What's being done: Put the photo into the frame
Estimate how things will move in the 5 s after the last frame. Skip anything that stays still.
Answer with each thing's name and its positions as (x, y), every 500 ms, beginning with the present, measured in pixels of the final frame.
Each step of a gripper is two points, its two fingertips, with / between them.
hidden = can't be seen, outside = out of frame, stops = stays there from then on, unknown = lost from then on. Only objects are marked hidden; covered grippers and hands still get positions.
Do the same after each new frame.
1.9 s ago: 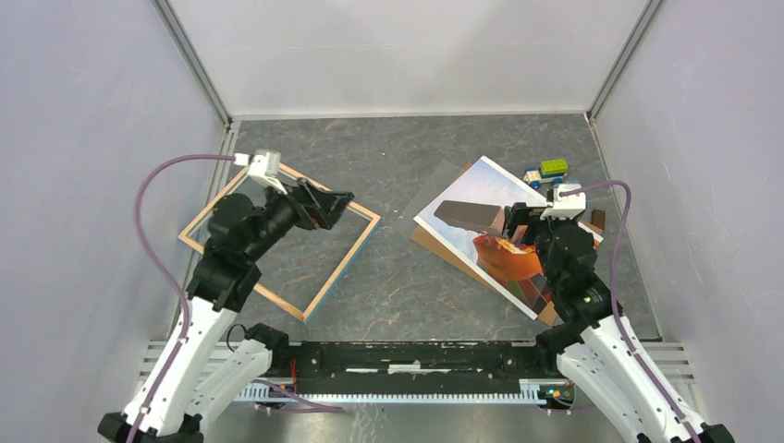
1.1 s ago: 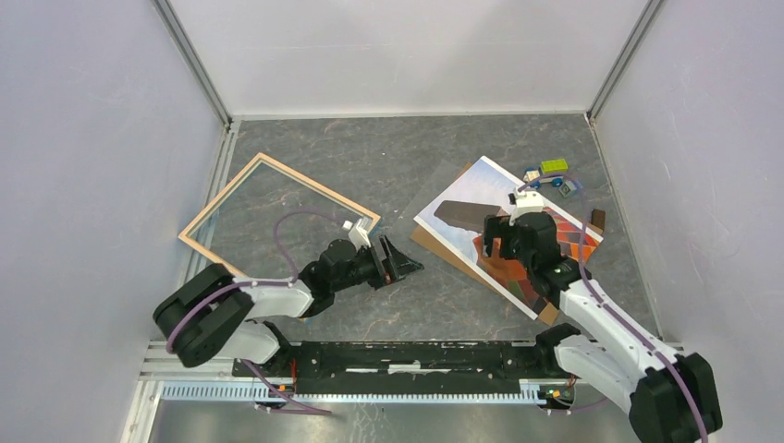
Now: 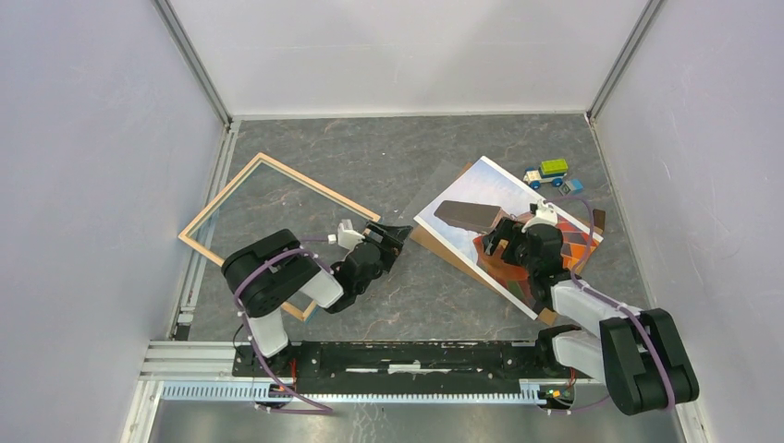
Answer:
clear glazing sheet: (480, 228) (480, 228) (479, 225) (434, 229) (389, 233) (363, 232) (350, 230) (337, 228) stops
robot's left gripper: (401, 246)/(410, 227) (406, 239)/(411, 227) (412, 225)/(412, 225) (385, 205)/(385, 205) (310, 217)/(310, 217) (284, 222)/(284, 222) (263, 237)/(270, 223) (270, 253)/(288, 228) (288, 273)/(306, 248) (288, 271)/(305, 245) (296, 272)/(311, 246)
robot's right gripper: (484, 238)/(512, 246) (482, 236)/(510, 243) (483, 239)/(512, 246) (486, 239)/(517, 238) (471, 243)/(499, 242) (439, 195)/(464, 196) (409, 197)/(430, 195) (398, 200)/(416, 197) (386, 216)/(399, 217) (420, 203)/(444, 199) (438, 259)/(457, 265)

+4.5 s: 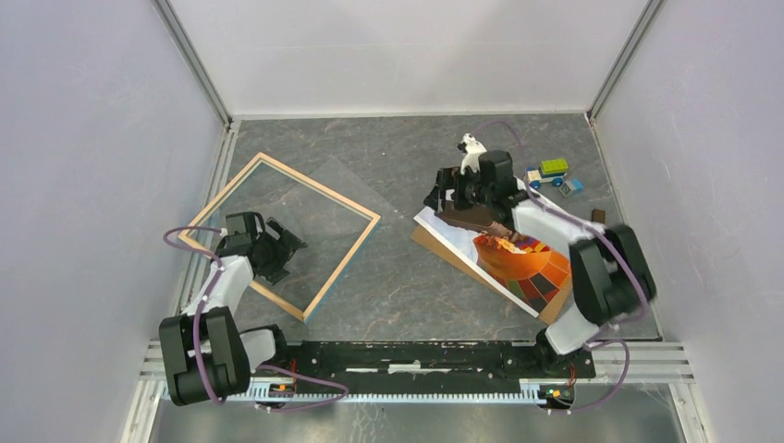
wooden picture frame: (281, 233) (281, 233) (281, 233) (281, 233) (281, 233) (281, 233) (281, 233) (286, 235) (292, 238) (299, 241) (300, 241)
clear glazing sheet: (337, 228) (337, 228) (337, 228) (338, 227) (339, 226) (353, 215) (367, 202) (378, 201) (388, 203) (398, 205) (392, 213)
robot's left gripper: (288, 270)/(305, 245) (297, 272)/(312, 246) (298, 271)/(313, 245) (302, 268)/(315, 241) (303, 267)/(315, 241) (303, 265)/(316, 239) (306, 264)/(322, 240) (328, 272)/(350, 254) (359, 272)/(383, 262) (354, 244)/(381, 237) (349, 225)/(378, 218)
robot's right gripper: (425, 202)/(449, 197) (437, 257)/(456, 264) (419, 254)/(434, 267) (410, 241)/(422, 257) (406, 229)/(412, 240) (405, 226)/(408, 231) (418, 214)/(418, 214) (456, 205)/(456, 205) (460, 209)/(460, 209) (460, 212)/(460, 212) (451, 206)/(451, 206)

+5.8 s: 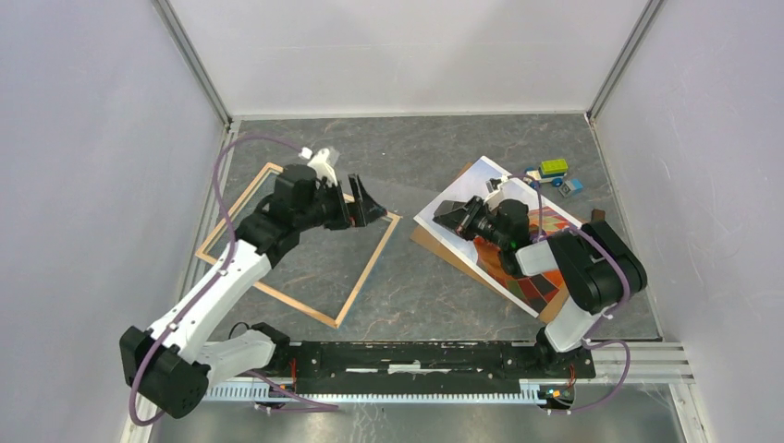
clear glazing sheet: (376, 229) (369, 229) (362, 230) (355, 230) (349, 229) (342, 228) (337, 226) (323, 204) (282, 181) (270, 197) (290, 231)
robot's left gripper: (358, 214)/(385, 211) (355, 239)/(381, 233) (318, 239)/(340, 220) (329, 248)/(348, 230) (338, 248)/(355, 230) (343, 237)/(358, 221) (358, 203)/(376, 196) (354, 170)/(373, 174) (321, 160)/(342, 174) (323, 170)/(344, 185) (331, 178)/(356, 189)
robot's right gripper: (435, 218)/(435, 218) (432, 227)/(435, 230) (431, 231)/(439, 236) (420, 251)/(427, 258) (412, 247)/(418, 255) (402, 247)/(408, 254) (402, 247)/(402, 247) (366, 200)/(366, 200) (298, 167)/(298, 167) (298, 193)/(298, 193) (332, 231)/(332, 231)

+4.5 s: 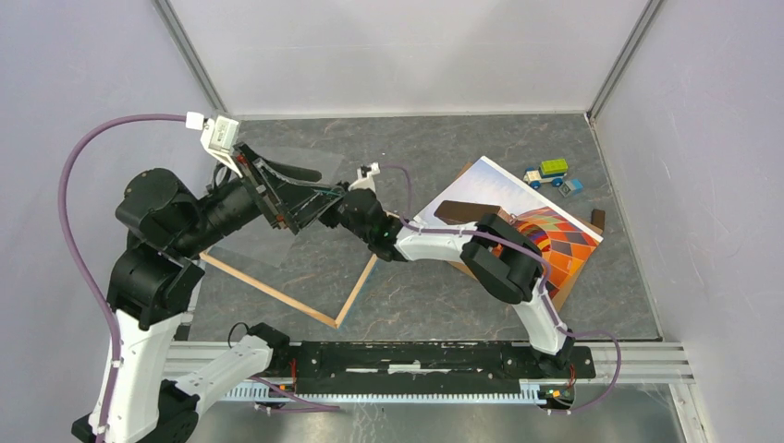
clear glazing sheet: (270, 201) (291, 233) (294, 235) (296, 237) stops
robot's right gripper: (301, 197)/(301, 197) (334, 233)/(334, 233) (335, 231)/(335, 231) (340, 242)/(340, 242) (342, 245)/(342, 245) (346, 248)/(346, 248) stops

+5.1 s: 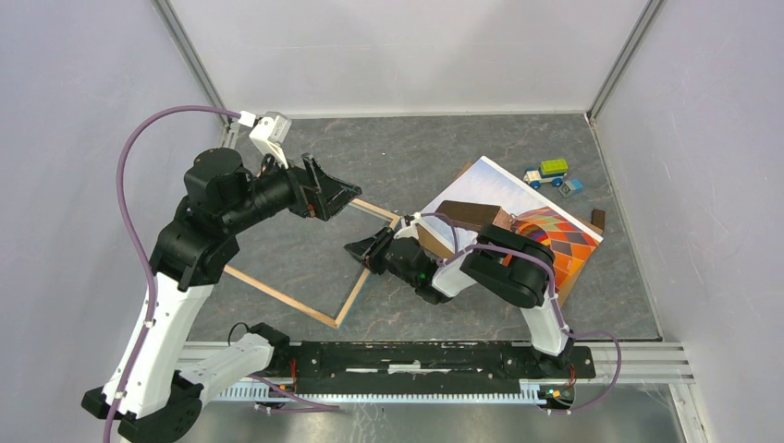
robot's left gripper: (331, 179)/(360, 188) (331, 179)/(360, 188) (332, 179)/(360, 188) (332, 180)/(360, 188) (332, 180)/(360, 188) (332, 182)/(361, 191) (335, 196)/(363, 203) (373, 243)/(397, 240) (408, 240)/(435, 234) (421, 204)/(451, 202) (414, 207)/(443, 203)
robot's right gripper: (347, 245)/(351, 250) (336, 242)/(352, 255) (333, 244)/(356, 258) (337, 247)/(362, 262) (339, 249)/(366, 264) (350, 252)/(377, 264) (392, 232)/(423, 230) (451, 206)/(485, 204) (482, 214)/(516, 214) (491, 220)/(523, 226) (491, 220)/(522, 228)

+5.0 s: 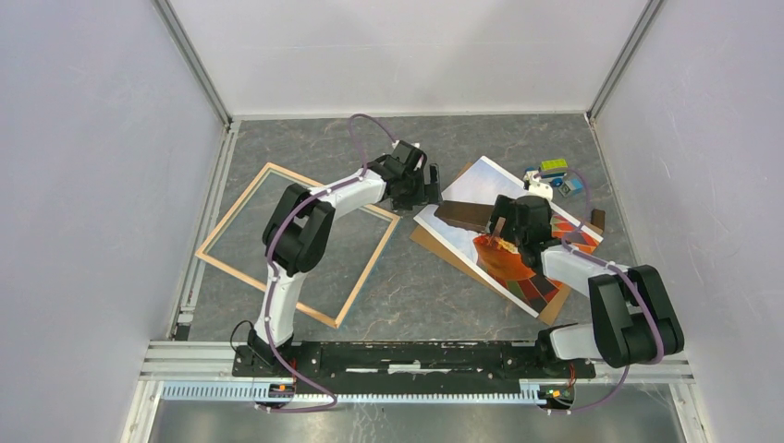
hot-air balloon photo: (508, 234) (511, 234) (514, 234) (514, 234) (514, 235) (509, 238) (479, 225) (429, 202) (424, 205) (421, 209) (419, 212)
robot's left gripper: (414, 208)/(443, 204) (424, 212)/(448, 205) (428, 214)/(445, 205) (438, 212)/(449, 204) (439, 217)/(442, 216) (430, 218)/(430, 218) (415, 195)/(415, 195) (372, 169)/(372, 169) (362, 167)/(362, 167) (361, 166)/(361, 166) (358, 173)/(359, 169)
robot's right gripper: (491, 220)/(521, 228) (489, 222)/(519, 229) (487, 221)/(517, 229) (485, 219)/(515, 227) (484, 220)/(514, 226) (458, 221)/(489, 211) (426, 262)/(451, 234) (431, 274)/(455, 247) (436, 263)/(458, 242) (428, 259)/(448, 241) (436, 249)/(436, 249)

